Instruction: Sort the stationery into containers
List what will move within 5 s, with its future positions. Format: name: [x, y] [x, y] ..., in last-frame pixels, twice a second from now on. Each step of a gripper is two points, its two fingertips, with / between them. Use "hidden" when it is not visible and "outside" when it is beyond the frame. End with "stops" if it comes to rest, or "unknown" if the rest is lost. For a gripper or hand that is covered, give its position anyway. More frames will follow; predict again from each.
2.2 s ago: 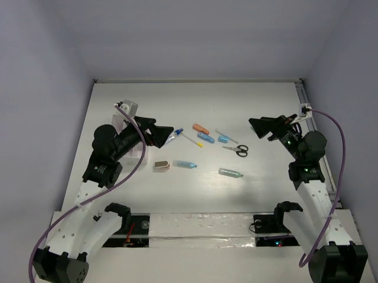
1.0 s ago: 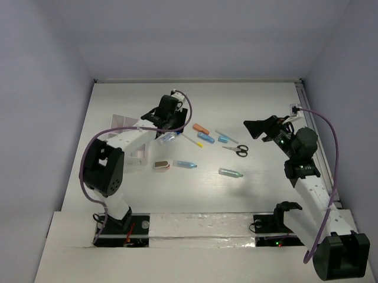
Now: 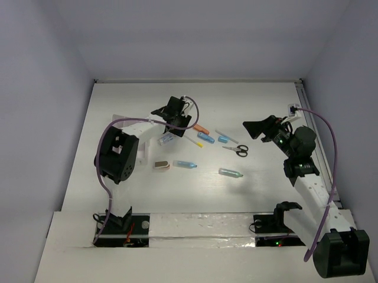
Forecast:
clear bottle with blue cap: [170, 137] [169, 137] [168, 139] [167, 123] hidden hidden hidden hidden hidden hidden [116, 131]
robot's left gripper: [173, 129]/[180, 132] [173, 132]/[178, 135] [171, 132]/[174, 134] [165, 101]/[170, 102] [114, 103]/[119, 101] [106, 101]/[111, 100] [110, 102]/[115, 101] [112, 108]/[117, 106] [107, 101]/[120, 97] [139, 103]/[146, 103] [153, 136]/[155, 136]
robot's right gripper: [244, 121]/[255, 122] [243, 122]/[254, 123] [243, 122]/[254, 123] [242, 123]/[253, 124] [241, 124]/[252, 124] [241, 124]/[251, 125] [241, 124]/[251, 125] [241, 124]/[252, 124] [242, 123]/[253, 124] [243, 125]/[247, 125] [218, 131]/[223, 130]

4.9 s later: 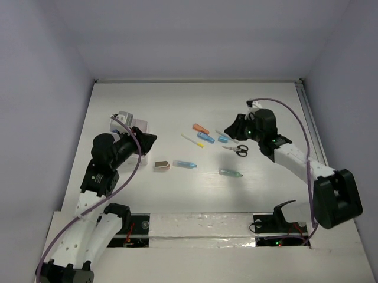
orange correction tape: [201, 129] [201, 129] [200, 129] [192, 118] [171, 98] [136, 113] [128, 115] [128, 123] [130, 129] stops
robot's left gripper: [153, 134]/[155, 135] [152, 138]/[157, 140] [148, 137]/[158, 141] [143, 136]/[160, 142] [140, 136]/[159, 141] stops
robot's right gripper: [224, 130]/[228, 130] [203, 124]/[214, 120] [194, 129]/[203, 122] [197, 124]/[200, 121] [172, 95]/[176, 93] [130, 109]/[132, 108] [124, 108]/[126, 106] [122, 115]/[125, 113] [126, 122]/[132, 119] [181, 102]/[183, 101] [199, 128]/[208, 123]

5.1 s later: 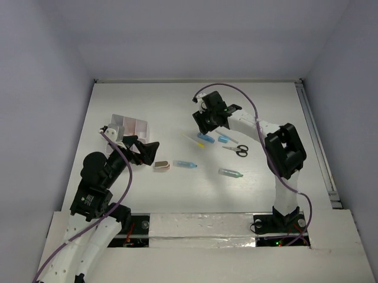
blue correction tape: [206, 137] [206, 137] [206, 135] [197, 126] [144, 116] [130, 122] [129, 125] [131, 131] stops
robot's right gripper: [201, 131]/[209, 125] [201, 136]/[209, 131] [199, 134]/[204, 130] [193, 120]/[197, 117] [137, 107]/[140, 105] [123, 111]/[125, 110] [124, 115]/[127, 114] [125, 119]/[132, 116] [152, 136]/[158, 127] [165, 160]/[170, 147] [161, 170]/[165, 158]

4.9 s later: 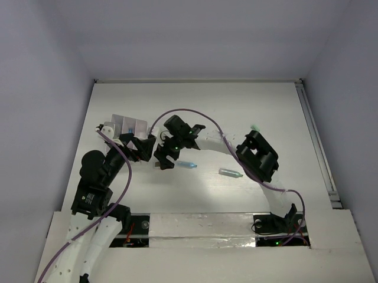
small stapler: [162, 165] [161, 161] hidden [141, 121] [142, 123] [141, 122] [141, 125] [142, 131] stops
robot's right gripper: [161, 168]/[165, 155] [161, 165]/[163, 160] [153, 152]/[155, 146] [137, 129]/[141, 125] [141, 125]/[146, 124] [140, 122]/[145, 122] [138, 125]/[145, 125] [139, 124]/[148, 124] [185, 113]/[193, 112] [192, 130]/[201, 126] [181, 142]/[188, 136]

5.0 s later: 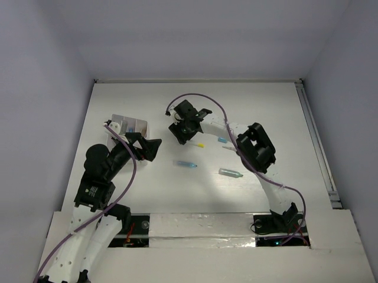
white pen with yellow cap: [192, 143] [192, 141] [175, 120] [127, 124] [104, 130] [108, 132] hidden hidden hidden hidden hidden
robot's left gripper: [142, 133]/[160, 138] [142, 133]/[160, 138] [140, 132]/[158, 137] [129, 127]/[150, 133] [128, 127]/[149, 133] [128, 127]/[149, 133] [128, 127]/[149, 133] [129, 127]/[150, 133] [135, 128]/[156, 135] stops
robot's right gripper: [181, 142]/[188, 136] [188, 135]/[189, 134] [169, 108]/[170, 108] [123, 114]/[123, 114] [100, 122]/[101, 121] [104, 124]/[104, 123] [107, 133]/[112, 130] [128, 122]/[134, 116] [211, 119]/[218, 118] [217, 128]/[227, 124] [219, 130]/[224, 128]

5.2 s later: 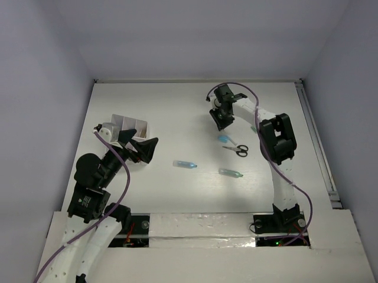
white pen with pale cap: [228, 136] [228, 134] [178, 124] [131, 119] [115, 125] [115, 132] hidden hidden hidden hidden hidden
robot's left gripper: [138, 129]/[157, 136] [139, 129]/[158, 137] [138, 129]/[158, 137] [137, 129]/[157, 137] [137, 129]/[156, 137] [137, 129]/[156, 137] [136, 129]/[156, 136] [137, 129]/[157, 136] [138, 129]/[158, 137] [145, 131]/[163, 137] [168, 148]/[182, 153]
robot's right gripper: [220, 130]/[223, 128] [221, 127]/[223, 126] [194, 93]/[196, 92] [124, 118]/[125, 117] [110, 109]/[111, 108] [108, 122]/[111, 120] [116, 125]/[122, 120] [211, 109]/[214, 109] [248, 138]/[253, 140] [226, 141]/[231, 141] [228, 141]/[233, 141]

